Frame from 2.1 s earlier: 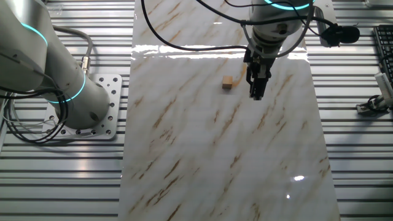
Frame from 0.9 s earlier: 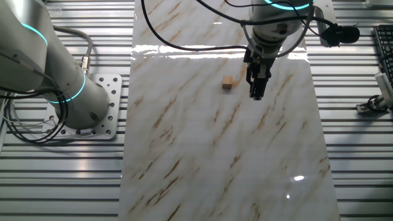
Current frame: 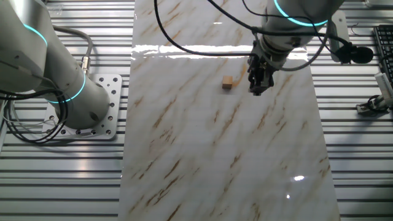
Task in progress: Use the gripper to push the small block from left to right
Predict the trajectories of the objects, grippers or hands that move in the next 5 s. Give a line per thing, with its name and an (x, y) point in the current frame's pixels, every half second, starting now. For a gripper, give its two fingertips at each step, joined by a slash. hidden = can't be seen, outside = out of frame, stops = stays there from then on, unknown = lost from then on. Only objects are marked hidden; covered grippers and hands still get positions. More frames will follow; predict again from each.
gripper: (251, 72)/(252, 89) (250, 81)/(250, 82) (251, 81)/(251, 81) (251, 82)/(251, 82) (250, 83)/(250, 83) (250, 87)/(250, 87) (249, 91)/(249, 91) (247, 93)/(247, 93) (244, 92)/(244, 92) (241, 92)/(241, 92) (238, 91)/(238, 91)

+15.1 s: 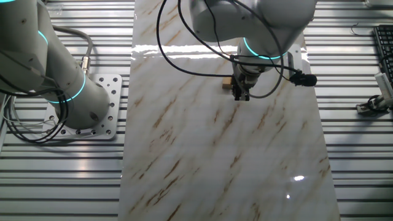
gripper: (235, 93)/(235, 93) (235, 93)/(235, 93) (235, 93)/(235, 93) (235, 93)/(235, 93) (235, 93)/(235, 93) (229, 95)/(229, 95) (223, 95)/(223, 95) (224, 91)/(224, 91) (224, 86)/(224, 86) stops

